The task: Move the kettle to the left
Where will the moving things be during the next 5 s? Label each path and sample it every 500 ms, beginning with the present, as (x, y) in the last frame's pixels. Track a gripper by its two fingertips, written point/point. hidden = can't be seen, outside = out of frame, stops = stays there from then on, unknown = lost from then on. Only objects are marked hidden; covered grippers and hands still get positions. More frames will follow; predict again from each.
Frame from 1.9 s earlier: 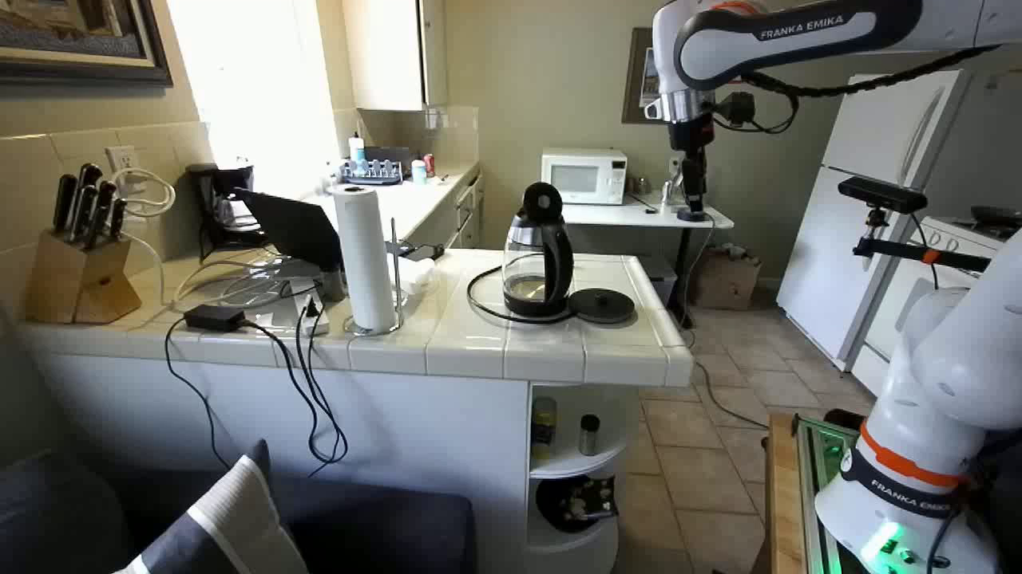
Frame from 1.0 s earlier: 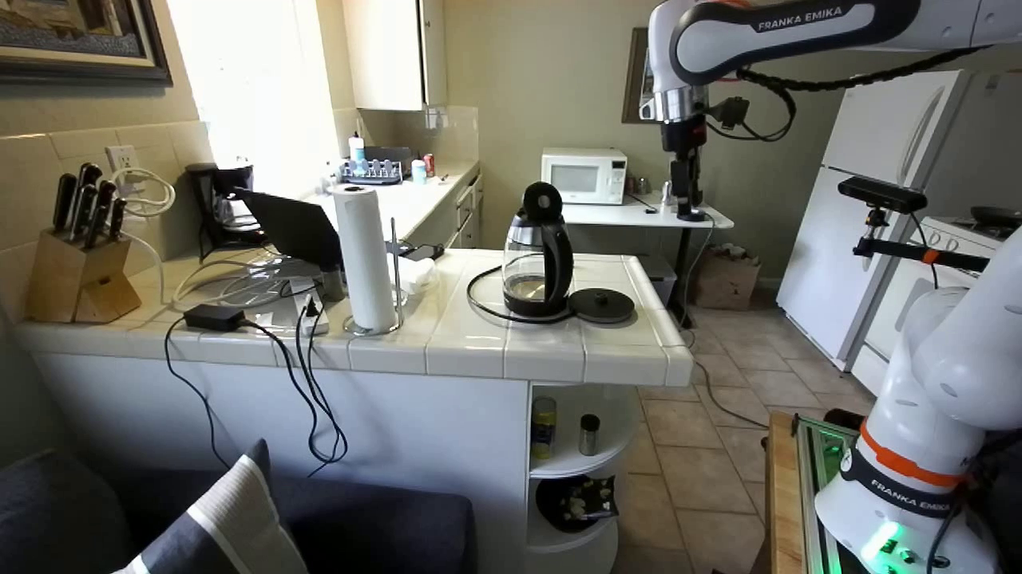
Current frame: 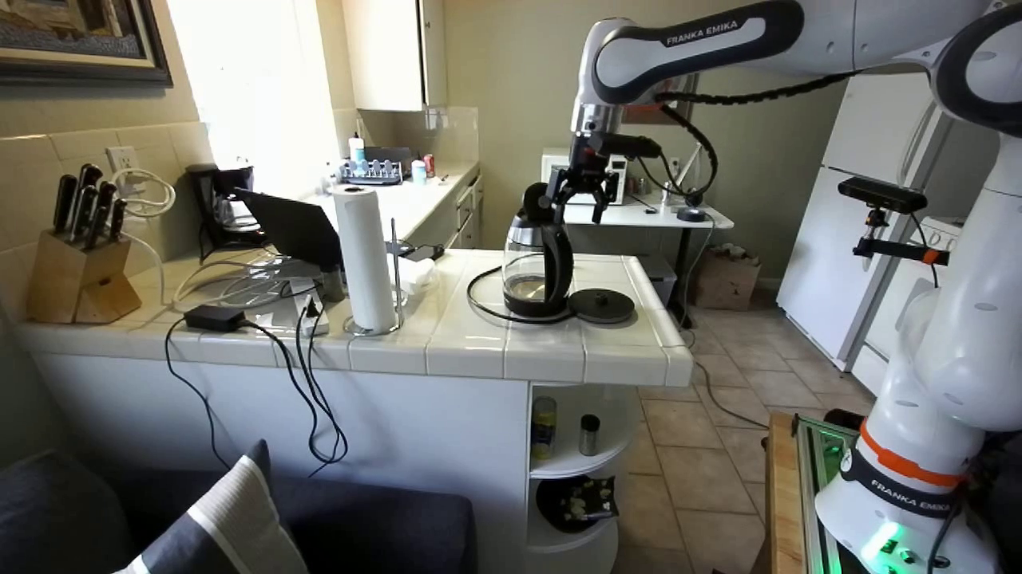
gripper: (596, 222)/(561, 223) (580, 234)/(544, 235) (573, 240)/(537, 242) (561, 243)/(541, 244) (559, 241)/(541, 241) (561, 240)/(543, 242) (560, 235)/(543, 240) (550, 222)/(534, 227) (546, 208)/(530, 212) (556, 214)/(539, 219) (581, 211)/(550, 222)

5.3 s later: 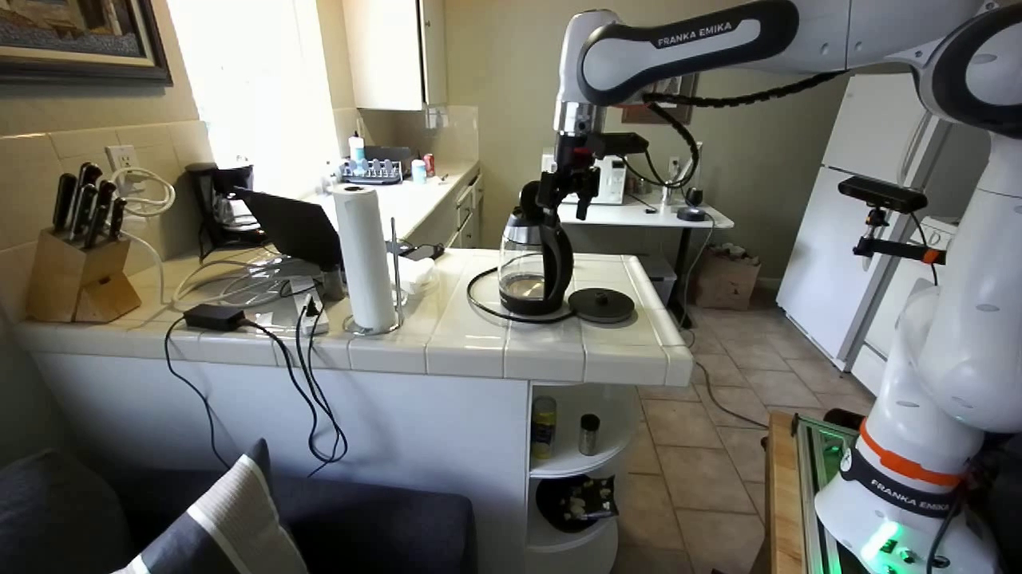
gripper: (580, 219)/(552, 227) (588, 220)/(570, 216) (605, 233)/(598, 216) (604, 237)/(600, 218) (584, 234)/(589, 208) (576, 246)/(585, 218) (567, 251)/(575, 222) (559, 254)/(568, 222) (550, 253)/(559, 224) (546, 259)/(555, 226) (542, 263)/(551, 230)

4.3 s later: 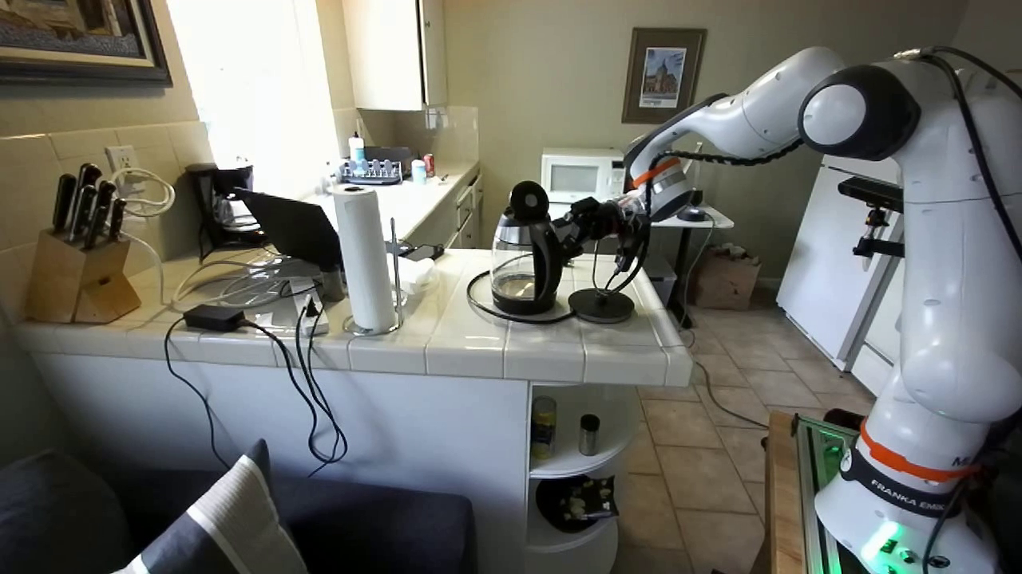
glass electric kettle: (525, 255) (522, 256) (518, 256) (515, 257) (514, 258) (514, 258) (514, 253) (512, 240) (496, 234) (481, 227) (467, 235)
gripper: (548, 255)/(555, 229) (544, 261)/(553, 229) (540, 263)/(551, 232) (538, 267)/(552, 245) (538, 267)/(547, 258) (538, 263)/(547, 257) (537, 263)/(546, 259) (537, 251)/(546, 249) (529, 236)/(540, 232) (512, 225)/(524, 219) (495, 236)/(506, 229)

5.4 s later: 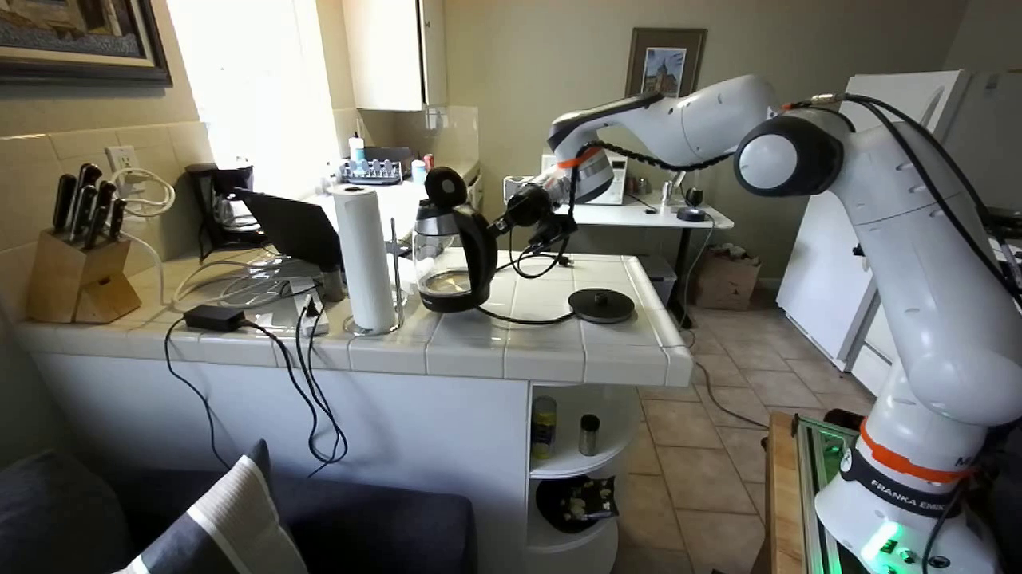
glass electric kettle: (452, 246) (439, 257) (434, 259) (433, 260) (437, 260) (449, 258) (465, 254) (465, 254) (461, 253) stops
black power cord: (514, 290) (514, 290) (514, 290) (514, 290) (515, 290) (524, 289) (538, 287) stops
gripper: (479, 246)/(489, 238) (464, 256)/(473, 249) (459, 259)/(468, 251) (455, 260)/(464, 253) (462, 260)/(471, 253) (472, 262)/(481, 256) (492, 257)/(500, 251) (493, 257)/(502, 252) (489, 258)/(498, 253) (481, 255)/(489, 250) (477, 252)/(494, 239)

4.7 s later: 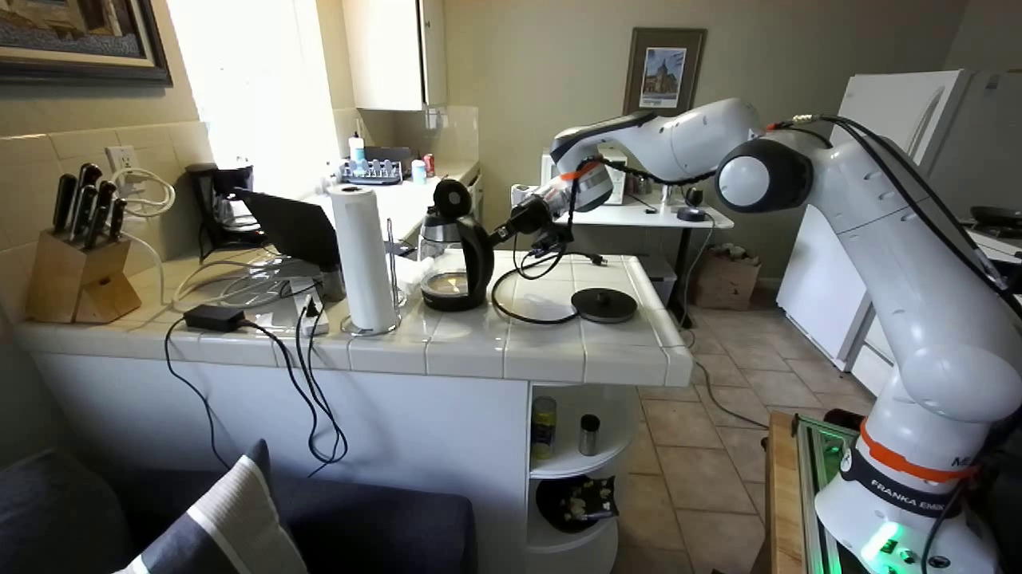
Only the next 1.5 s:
gripper: (478, 254)/(490, 245) (480, 254)/(495, 238) (494, 248)/(501, 227) (542, 220)/(544, 206)

